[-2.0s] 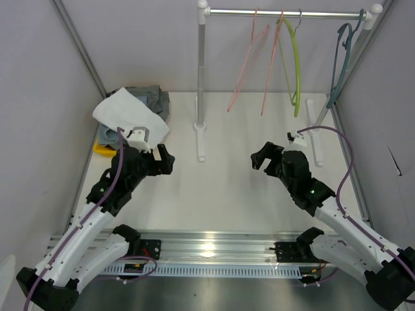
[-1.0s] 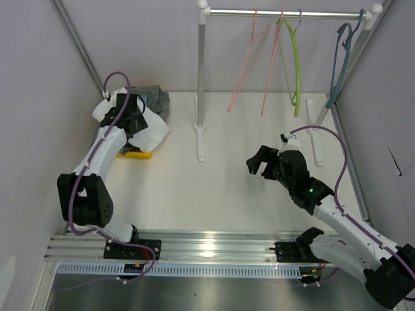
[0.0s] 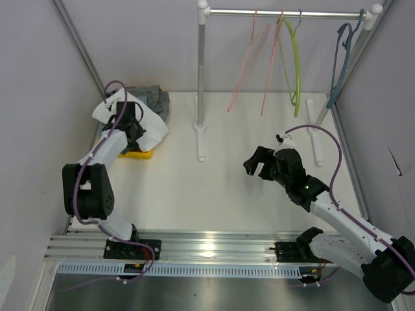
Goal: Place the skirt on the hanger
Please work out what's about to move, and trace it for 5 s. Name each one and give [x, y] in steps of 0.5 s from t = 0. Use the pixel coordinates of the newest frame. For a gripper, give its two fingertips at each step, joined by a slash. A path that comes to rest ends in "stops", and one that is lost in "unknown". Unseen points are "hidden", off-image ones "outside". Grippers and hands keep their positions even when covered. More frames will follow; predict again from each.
white skirt: [130, 119] [154, 139] [199, 188] [206, 192] [211, 194] stops
pink wire hanger: [272, 57] [272, 57] [272, 57] [272, 57] [272, 57] [272, 57] [272, 58] [272, 59] [271, 60] [272, 60] [274, 76]
robot's left gripper: [138, 135]/[138, 135] [161, 129]/[161, 129] [201, 189]/[210, 188] [206, 184]/[221, 184] [201, 173]/[216, 174] [189, 172]/[204, 171] [187, 176]/[202, 175] [185, 178]/[200, 177] [183, 179]/[198, 177] stops
robot's right gripper: [245, 163]/[263, 167] [244, 164]/[262, 167] [245, 168]/[263, 173] [249, 169]/[267, 174] [244, 133]/[262, 134] [257, 56]/[277, 59] [267, 43]/[286, 46] [270, 39]/[277, 40] [272, 40]/[272, 40] [276, 37]/[277, 37] [277, 54]/[278, 54]

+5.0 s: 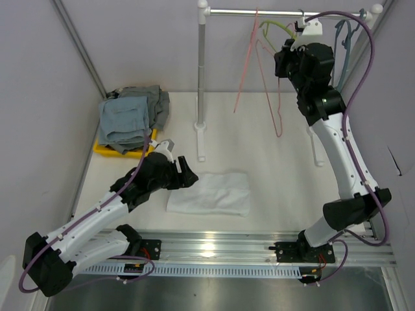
pink wire hanger: [274, 76] [279, 119] [256, 169] [248, 177] [245, 167] [246, 158] [248, 156] [249, 158] [253, 161] [255, 162] [262, 161]
green plastic hanger: [290, 56] [292, 57] [292, 60] [291, 61] [290, 60] [292, 56] [292, 52] [291, 52] [292, 54] [292, 65] [293, 61]
robot's left gripper: [182, 179]/[197, 177] [182, 180]/[196, 178] [169, 183]/[182, 178] [175, 172]/[187, 170] [184, 173]/[186, 172] [192, 167]/[192, 167] [199, 170]/[199, 170] [197, 165]/[197, 165] [194, 166]/[194, 166] [184, 159]/[200, 161] [235, 179]/[247, 185]
robot's right gripper: [277, 55]/[278, 55] [283, 98]/[284, 98] [248, 158]/[249, 158] [243, 148]/[243, 148] [240, 147]/[240, 147] [240, 140]/[241, 140] [243, 138]/[243, 137] [245, 141]/[245, 141] [250, 147]/[250, 147] [254, 147]/[255, 147] [264, 144]/[264, 144]

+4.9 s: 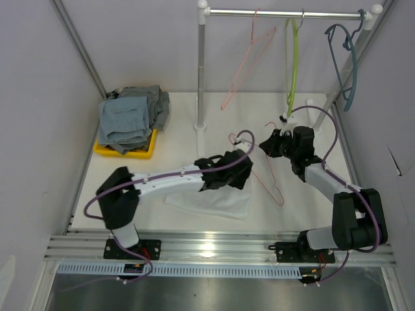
pink wire hanger: [261, 161] [264, 160] [265, 161] [265, 160] [252, 166] [236, 175] [234, 178] [233, 180] stops
robot's left gripper: [231, 174]/[243, 179] [239, 179]/[252, 186] [245, 186]/[248, 188] [242, 185]/[242, 185] [237, 181]/[237, 181] [240, 184]/[240, 184] [240, 184]/[246, 187] [190, 166]/[197, 166] [176, 177]/[184, 176] [183, 172]/[187, 172] [188, 169]/[188, 169]
robot's right gripper: [261, 145]/[261, 145] [266, 143]/[266, 143] [268, 144]/[269, 144] [268, 143]/[269, 143] [252, 149]/[252, 149] [232, 160]/[232, 160] [231, 162]/[232, 162] [232, 168]/[232, 168] stops

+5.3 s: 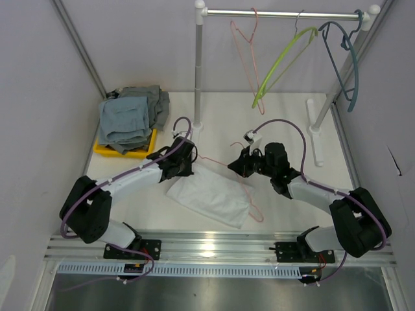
pink wire hanger: [229, 179] [226, 182] [225, 183] [224, 186] [222, 190] [217, 192] [209, 196] [202, 200] stops
robot's left gripper: [189, 171]/[189, 171] [192, 170]/[192, 170] [191, 170]/[191, 170] [192, 166]/[193, 166] [184, 169]/[188, 169] [182, 200]/[182, 200] [191, 208]/[191, 208] [194, 210]/[194, 210] [188, 198]/[188, 198] [165, 216]/[165, 216] [174, 194]/[174, 194]
robot's right gripper: [229, 165]/[229, 165] [224, 169]/[224, 169] [223, 168]/[224, 168] [222, 175]/[223, 175] [221, 177]/[222, 176] [214, 180]/[214, 179] [204, 187]/[205, 186] [195, 193]/[195, 193] [192, 194]/[193, 193] [193, 194]/[193, 193] [195, 190]/[195, 190]

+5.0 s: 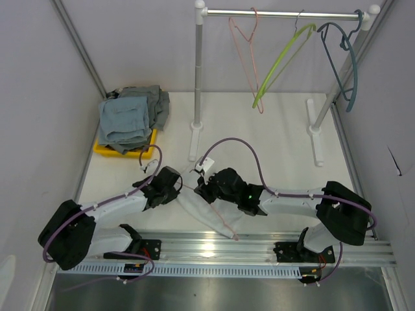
white skirt: [209, 200] [206, 198] [203, 195] [213, 164] [221, 134] [222, 120] [233, 114] [238, 105] [221, 84] [222, 71] [232, 81]
pink wire hanger: [201, 200] [202, 193] [202, 187] [221, 154] [234, 118] [231, 92] [238, 84] [244, 72] [233, 50] [231, 44] [236, 50]
robot's left gripper: [174, 194]/[174, 194] [172, 191]/[172, 191] [168, 157]/[168, 156] [161, 156]/[162, 155] [166, 164]/[167, 164] [175, 164]/[176, 164] [179, 162]/[180, 162] [181, 163]/[182, 163] [184, 163]/[185, 163] [187, 163]/[188, 163] [188, 164]/[189, 164]
robot's right gripper: [195, 190]/[196, 190] [187, 195]/[188, 194] [194, 181]/[194, 181] [220, 142]/[220, 142] [239, 103]/[240, 102] [235, 66]/[235, 66] [242, 77]/[242, 76] [245, 57]/[246, 56] [235, 35]/[236, 35] [234, 29]/[235, 29] [237, 24]/[238, 24]

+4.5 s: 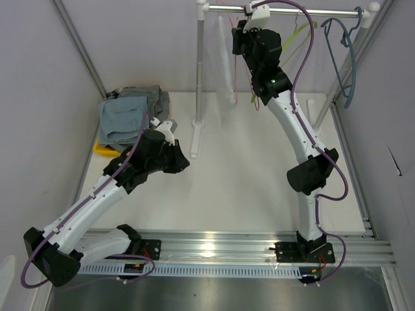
white skirt: [222, 71] [233, 82] [243, 92] [250, 99] [242, 90] [241, 91] [240, 90] [244, 90] [238, 88] [242, 87] [242, 91]
pink wire hanger: [231, 44] [236, 50] [242, 56] [246, 61] [244, 55] stops
green plastic hanger: [284, 55] [287, 57] [290, 59] [293, 60] [293, 56] [295, 54] [297, 54] [298, 53] [296, 56] [295, 56] [297, 58]
blue denim skirt: [123, 121] [123, 121] [123, 121] [123, 121] [123, 121] [123, 121] [124, 121] [125, 121] [134, 120] [176, 120] [209, 155]
robot's left gripper: [187, 163]/[188, 163] [188, 164]/[189, 164] [188, 164]/[190, 164] [186, 163]/[189, 163] [179, 143]/[189, 143] [132, 123]/[146, 115] [134, 122]/[147, 118] [139, 125]/[139, 125] [134, 102]/[134, 102] [161, 96]/[161, 96] [202, 136]/[202, 136]
robot's right gripper: [234, 29]/[235, 29] [237, 25]/[237, 25] [232, 31]/[239, 30] [233, 47]/[252, 45] [263, 57]/[284, 58] [247, 122]/[262, 121] [241, 152]/[255, 150] [240, 156]/[253, 154] [238, 155]/[250, 154] [235, 154]/[247, 152] [221, 165]/[231, 160]

